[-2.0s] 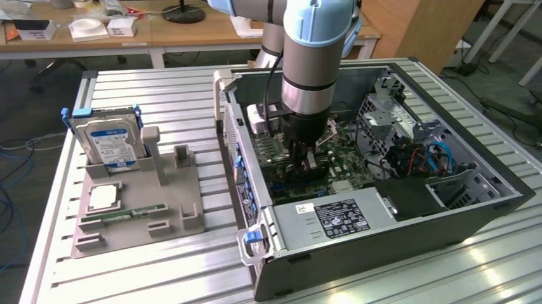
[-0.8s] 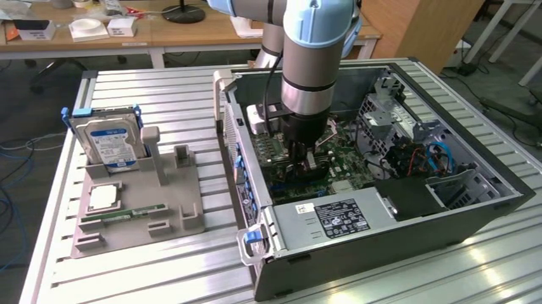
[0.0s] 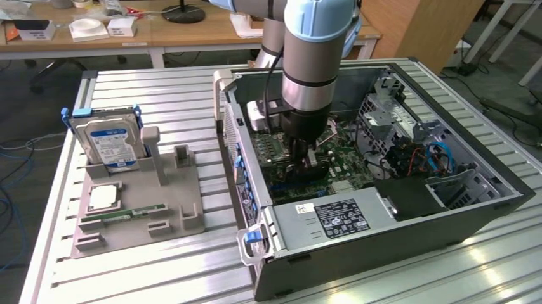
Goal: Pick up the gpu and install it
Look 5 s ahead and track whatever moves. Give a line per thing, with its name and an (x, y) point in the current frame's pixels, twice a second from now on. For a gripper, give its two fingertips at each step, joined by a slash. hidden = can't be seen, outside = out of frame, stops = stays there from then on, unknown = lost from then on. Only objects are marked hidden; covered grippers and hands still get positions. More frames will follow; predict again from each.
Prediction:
gripper: (295, 168)/(299, 178) (295, 166)/(299, 175) (296, 163)/(300, 172) (297, 160)/(301, 169) (298, 158)/(302, 168) (299, 160)/(301, 165) (300, 163)/(300, 163) stops

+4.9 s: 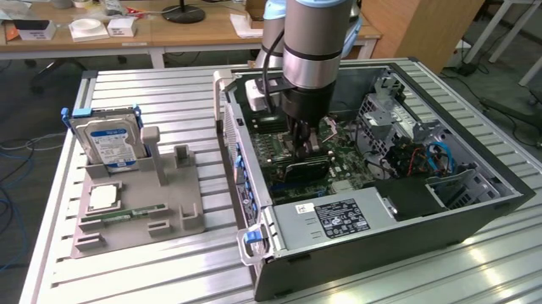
gripper: (298, 161)/(298, 161) (296, 161)/(296, 161) (290, 162)/(290, 162) (282, 163)/(282, 163) (275, 163)/(275, 164) (274, 162)/(274, 162) (274, 159)/(274, 159) (268, 158)/(268, 158) (264, 158)/(264, 158) stops

